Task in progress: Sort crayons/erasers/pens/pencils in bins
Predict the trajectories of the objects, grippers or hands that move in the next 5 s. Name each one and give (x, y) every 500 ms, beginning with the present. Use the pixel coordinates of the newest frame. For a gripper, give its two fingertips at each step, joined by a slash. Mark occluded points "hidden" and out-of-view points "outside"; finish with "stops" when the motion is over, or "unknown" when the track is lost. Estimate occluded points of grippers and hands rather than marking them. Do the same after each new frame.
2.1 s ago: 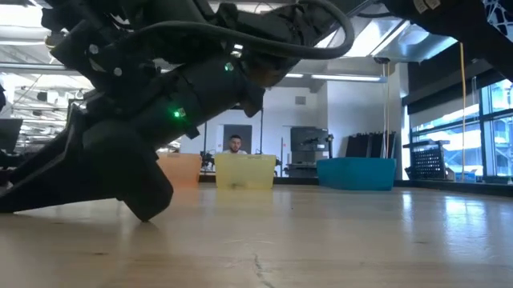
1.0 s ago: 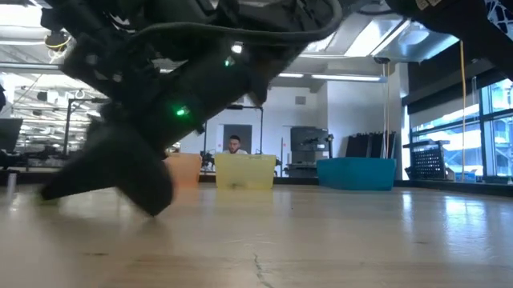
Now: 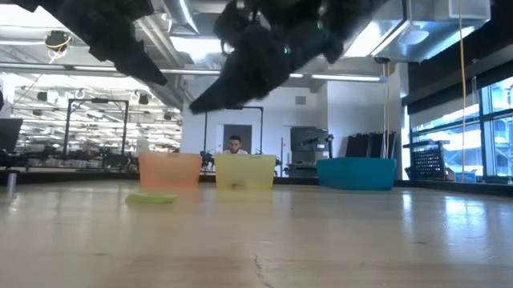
yellow-green eraser: (151, 198) (150, 198) (155, 193) (164, 178) (172, 157) (178, 141) (179, 136) (180, 125) (171, 140) hidden hidden
robot's left gripper: (165, 84)/(161, 79) (170, 82)/(168, 79) (170, 82)/(168, 79) (167, 83)/(163, 78) (176, 100)/(168, 97) (181, 144)/(174, 144) (176, 145)/(176, 145) (172, 120)/(172, 120) (170, 144)/(170, 144) (165, 171)/(166, 171) (173, 133)/(177, 134)
robot's right gripper: (190, 106)/(190, 107) (146, 184)/(155, 182) (167, 207)/(175, 203) (179, 200)/(180, 199) (188, 147)/(190, 147) (187, 146)/(188, 146) (186, 147)/(188, 145) (236, 171)/(243, 163) (227, 168)/(234, 161) (216, 161)/(224, 156) (218, 95)/(225, 99)

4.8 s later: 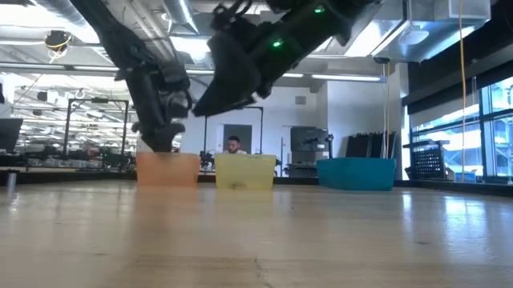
robot's left gripper: (165, 162)/(168, 163) (193, 74)/(193, 71) (167, 25)/(163, 20) (150, 29)/(146, 25) (136, 18)/(131, 13) (130, 29)/(124, 25) (131, 36)/(125, 31) stops
robot's right gripper: (195, 116)/(204, 116) (280, 54)/(280, 62) (348, 15)/(347, 16) (378, 21)/(378, 22) (401, 14)/(400, 15) (409, 39)/(409, 39) (410, 42)/(408, 43) (403, 56)/(402, 57) stops

